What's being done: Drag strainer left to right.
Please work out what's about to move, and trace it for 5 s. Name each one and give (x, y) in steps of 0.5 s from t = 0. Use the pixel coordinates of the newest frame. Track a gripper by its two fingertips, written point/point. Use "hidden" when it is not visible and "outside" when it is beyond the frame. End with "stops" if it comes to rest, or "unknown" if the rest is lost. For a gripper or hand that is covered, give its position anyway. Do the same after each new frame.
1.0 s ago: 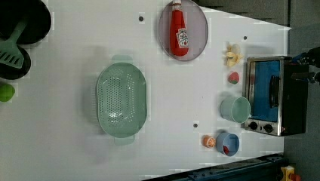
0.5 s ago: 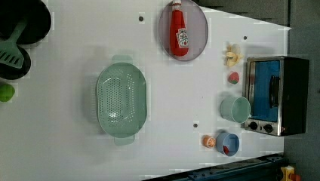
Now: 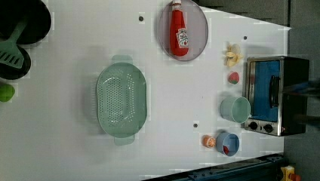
green oval strainer: (122, 100) (122, 100) (122, 100) (122, 100) (124, 100) (131, 99) (145, 97) (165, 95) (182, 94) (196, 96) (210, 97)
black two-finger gripper: (282, 90)/(293, 119) (181, 101)/(198, 130) (140, 92)/(147, 121) (133, 89)/(136, 115) (127, 89)/(130, 112) (133, 89)/(136, 112) (148, 87)/(150, 111) (168, 85)/(169, 107) (184, 83)/(185, 105) (196, 84)/(199, 105) (208, 86)/(212, 105)

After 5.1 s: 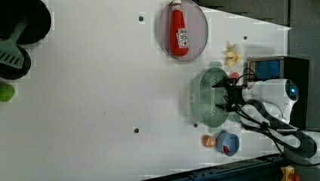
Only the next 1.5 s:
black two-finger gripper: (211, 86)/(215, 105) (228, 83)/(234, 102) (245, 79)/(254, 100) (254, 77)/(265, 98)

